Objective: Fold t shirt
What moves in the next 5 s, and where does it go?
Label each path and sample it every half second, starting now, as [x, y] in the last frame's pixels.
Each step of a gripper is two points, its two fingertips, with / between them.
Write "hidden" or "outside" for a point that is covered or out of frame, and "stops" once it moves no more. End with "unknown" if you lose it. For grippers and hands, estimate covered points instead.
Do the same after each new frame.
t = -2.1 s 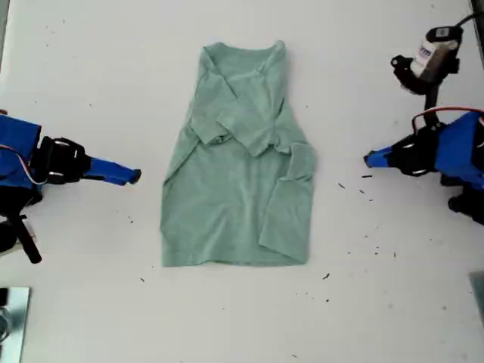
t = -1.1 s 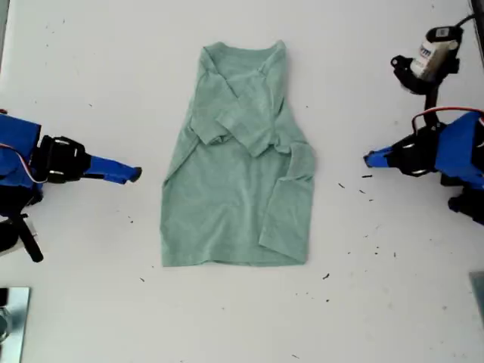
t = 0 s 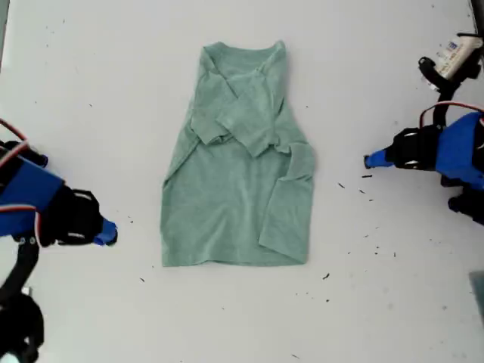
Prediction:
green t-shirt: [238, 165] [238, 165] [238, 165] [233, 170] [226, 176] [231, 172] [235, 168] stops
robot's left gripper: [108, 242]/[108, 242] [130, 253]/[161, 256] [144, 240]/[173, 241] [154, 241]/[157, 241] [150, 243]/[151, 243] [191, 246]/[191, 246] [231, 239]/[238, 242] [177, 245]/[190, 250] [124, 212]/[124, 212] [114, 209]/[114, 209] [158, 225]/[158, 225]
robot's right gripper: [372, 161]/[370, 161] [372, 162]/[370, 162] [371, 168]/[369, 168] [371, 173]/[369, 173] [371, 173]/[368, 173] [371, 173]/[368, 173] [371, 174]/[369, 174] [371, 172]/[369, 172] [371, 172]/[367, 172] [372, 173]/[370, 173] [350, 201]/[349, 201]

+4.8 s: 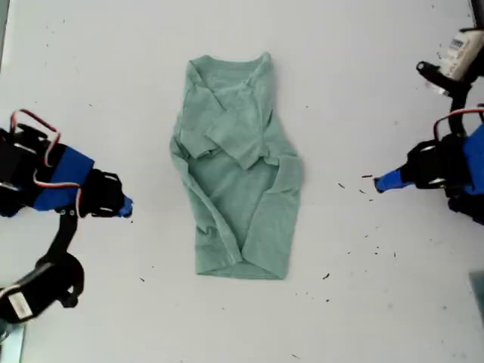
green t-shirt: [236, 168] [236, 168] [236, 168] [235, 171] [234, 190] [231, 185] [227, 162] [227, 154] stops
robot's left gripper: [128, 215]/[128, 215] [181, 242]/[195, 246] [181, 243]/[207, 250] [197, 249]/[209, 254] [197, 266]/[198, 266] [189, 292]/[190, 293] [193, 165]/[193, 165] [156, 78]/[174, 68] [115, 111]/[120, 104] [130, 178]/[134, 176] [130, 178]/[134, 177]
robot's right gripper: [381, 186]/[380, 186] [308, 220]/[291, 225] [310, 230]/[272, 241] [292, 240]/[272, 247] [299, 253]/[297, 254] [289, 247]/[287, 249] [273, 140]/[270, 141] [276, 58]/[250, 55] [358, 108]/[342, 103] [371, 161]/[359, 160] [372, 158]/[363, 164]

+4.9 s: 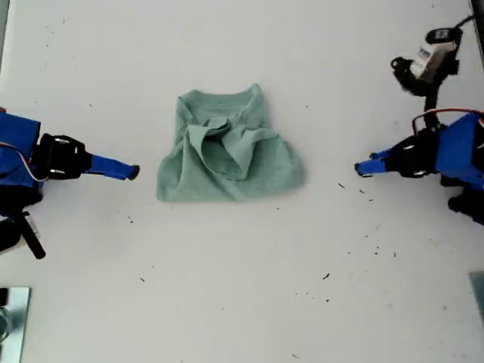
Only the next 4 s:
robot's right gripper: [372, 158]/[362, 164] [372, 158]/[363, 164] [376, 149]/[365, 150] [348, 147]/[346, 147] [249, 187]/[247, 189] [236, 177]/[234, 178] [244, 27]/[242, 28] [302, 63]/[299, 64] [366, 178]/[364, 178]

